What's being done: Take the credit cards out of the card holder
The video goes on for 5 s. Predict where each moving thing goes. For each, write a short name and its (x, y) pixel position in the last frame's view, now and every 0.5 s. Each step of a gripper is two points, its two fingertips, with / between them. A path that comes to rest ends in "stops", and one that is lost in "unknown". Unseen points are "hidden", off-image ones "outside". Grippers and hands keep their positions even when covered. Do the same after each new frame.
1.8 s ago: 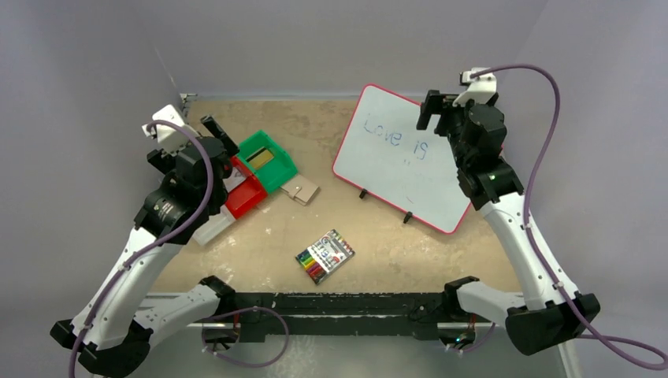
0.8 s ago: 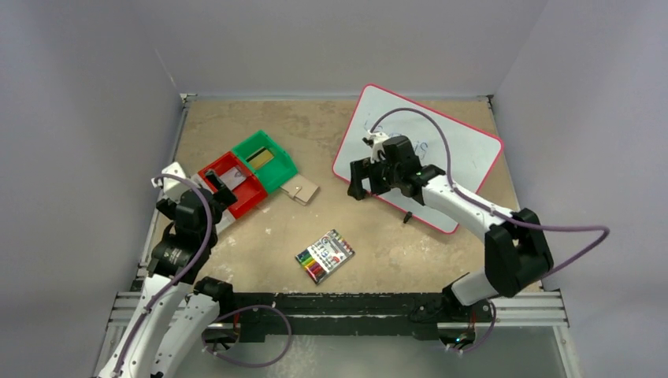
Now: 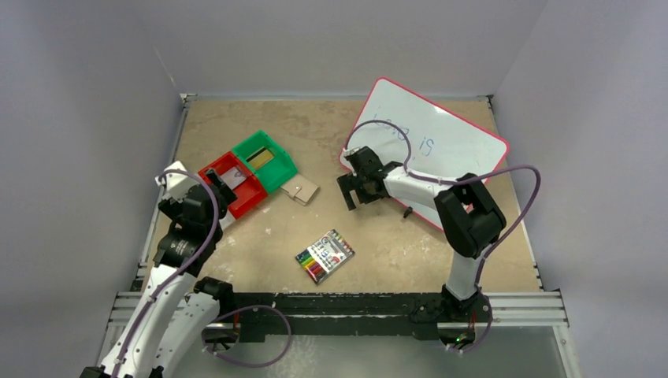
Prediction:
red-framed whiteboard: (424, 156) (452, 141) (452, 141) (467, 137) (489, 133) (497, 132) stops
pack of coloured markers: (325, 257) (325, 257) (325, 257) (325, 257) (325, 257) (325, 257) (325, 257) (326, 256) (360, 220) (405, 174) (419, 166)
robot's left gripper: (191, 205)/(221, 185) (190, 205)/(221, 185) (191, 205)/(221, 185) (193, 205)/(224, 185) (195, 205)/(225, 186) (195, 205)/(226, 186) (190, 206)/(220, 186) (169, 216)/(197, 190) (169, 217)/(196, 190) (174, 215)/(202, 189) (199, 206)/(229, 188)
robot's right gripper: (353, 204)/(378, 194) (371, 169)/(396, 161) (359, 190)/(384, 182) (384, 166)/(411, 164) (407, 154)/(434, 155) (410, 154)/(437, 155) (324, 204)/(346, 195) (296, 273)/(314, 258) (334, 208)/(354, 211) (382, 158)/(403, 163) (357, 141)/(380, 141)

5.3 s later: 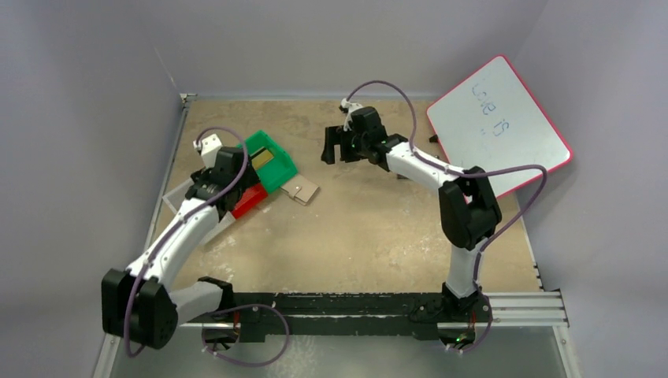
green bin: (265, 161) (265, 161) (268, 162) (291, 162) (321, 165) (357, 172) (380, 177) stops
red bin: (233, 185) (233, 185) (235, 185) (255, 177) (281, 170) (317, 175) (340, 179) stops
white bin: (199, 210) (199, 210) (202, 209) (218, 192) (240, 176) (276, 179) (299, 181) stops
beige card holder: (301, 189) (301, 189) (301, 189) (304, 197) (311, 207) (318, 215) (323, 221) (324, 221) (324, 221) (325, 222) (325, 231)
robot's left gripper: (218, 192)/(247, 176) (235, 181)/(257, 169) (250, 180)/(262, 174) (275, 172)/(282, 171) (302, 179)/(309, 177) (341, 185)/(348, 183) (357, 191)/(371, 187) (325, 178)/(346, 172) (278, 228)/(302, 219) (304, 225)/(323, 219) (309, 229)/(317, 226)
robot's right gripper: (324, 157)/(347, 153) (340, 178)/(363, 174) (349, 188)/(374, 184) (356, 188)/(382, 186) (372, 180)/(401, 184) (401, 177)/(428, 188) (402, 179)/(430, 190) (379, 186)/(403, 190) (337, 220)/(358, 219) (327, 213)/(346, 212) (334, 224)/(338, 224)

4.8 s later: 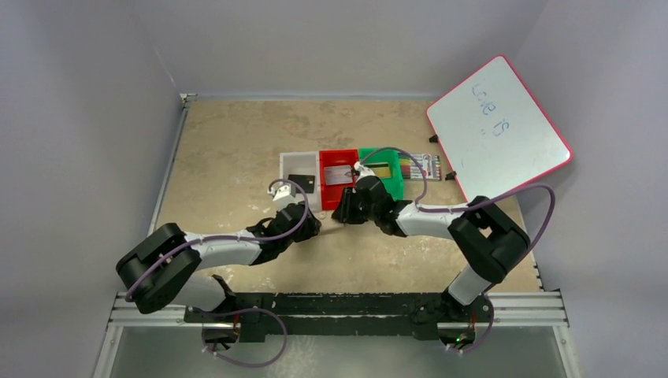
beige card holder: (326, 222) (323, 248) stops
robot's left gripper: (310, 226)/(320, 223) (304, 235)/(314, 233) (284, 233)/(301, 227) (275, 224)/(293, 217) (271, 220)/(290, 213) (266, 220)/(285, 212) (267, 220)/(287, 212) (260, 234)/(283, 218) (238, 241)/(259, 219) (246, 242)/(270, 223) (255, 241)/(277, 225)
robot's right gripper: (332, 216)/(338, 216) (328, 253)/(337, 252) (340, 198)/(353, 198) (335, 185)/(345, 183) (333, 187)/(342, 185) (336, 179)/(345, 178) (335, 176)/(347, 175) (323, 228)/(343, 221) (315, 241)/(325, 235) (317, 246)/(332, 235) (320, 246)/(332, 237)

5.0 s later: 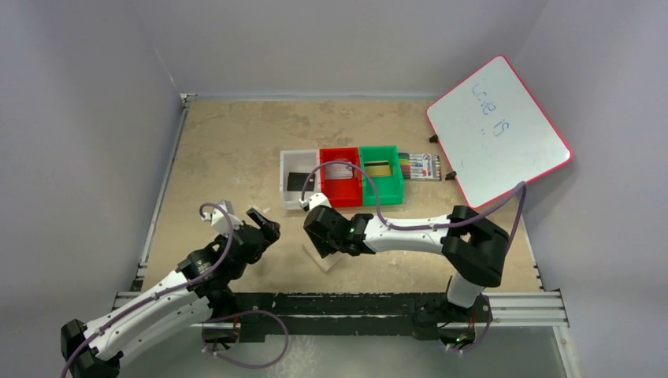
beige card holder: (324, 251) (324, 251) (320, 254) (322, 257) (329, 254) (333, 245) (331, 249) (341, 238) (349, 243) stops
robot's left gripper: (255, 241)/(277, 225) (272, 244)/(293, 231) (293, 249)/(312, 240) (303, 248)/(318, 238) (300, 247)/(315, 238) (289, 249)/(307, 238) (287, 247)/(305, 237) (302, 235)/(320, 227) (307, 236)/(325, 229) (314, 234)/(332, 228) (312, 234)/(330, 228)
robot's right gripper: (320, 246)/(332, 237) (324, 244)/(328, 242) (319, 244)/(320, 244) (326, 244)/(326, 244) (343, 237)/(343, 237) (335, 227)/(336, 227) (332, 231)/(333, 231) (364, 215)/(365, 215) (382, 245)/(383, 246) (382, 226)/(391, 231) (362, 219)/(367, 220)

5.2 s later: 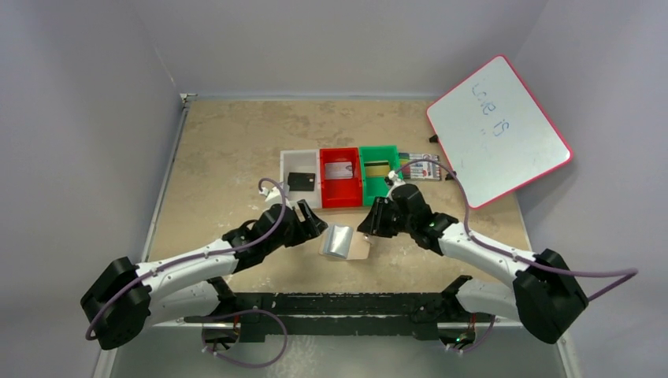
robot's left gripper: (307, 232)/(326, 225) (315, 232)/(333, 225) (321, 234)/(339, 228) (318, 237)/(337, 231) (335, 232)/(352, 226) (360, 230)/(376, 226) (365, 241)/(380, 237) (355, 233)/(371, 229) (340, 232)/(357, 228) (312, 225)/(332, 220) (307, 232)/(330, 228)
robot's right gripper: (358, 228)/(363, 229) (368, 241)/(372, 242) (357, 229)/(360, 230) (355, 228)/(358, 228) (355, 230)/(359, 230) (382, 219)/(388, 222) (383, 217)/(387, 218) (371, 222)/(375, 224) (355, 223)/(359, 224) (346, 234)/(350, 235) (343, 236)/(348, 236)

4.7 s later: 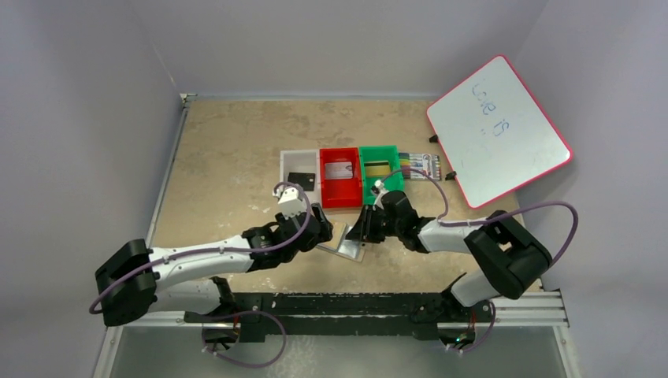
beige card holder: (341, 241) (341, 242) (344, 243) (351, 242) (354, 246) stops
robot's left gripper: (308, 230)/(330, 225) (314, 230)/(335, 228) (322, 234)/(331, 233) (332, 248)/(336, 248) (333, 250)/(335, 250) (333, 250)/(335, 250) (331, 251)/(333, 251) (325, 233)/(344, 231) (318, 222)/(342, 217) (327, 237)/(345, 234) (335, 242)/(348, 241)
robot's right gripper: (346, 237)/(351, 238) (343, 235)/(349, 236) (340, 233)/(344, 234) (346, 237)/(347, 237) (350, 240)/(351, 241) (353, 242)/(353, 242) (355, 242)/(356, 242) (351, 238)/(360, 241) (355, 231)/(368, 235) (356, 238)/(364, 240) (354, 246)/(358, 248)

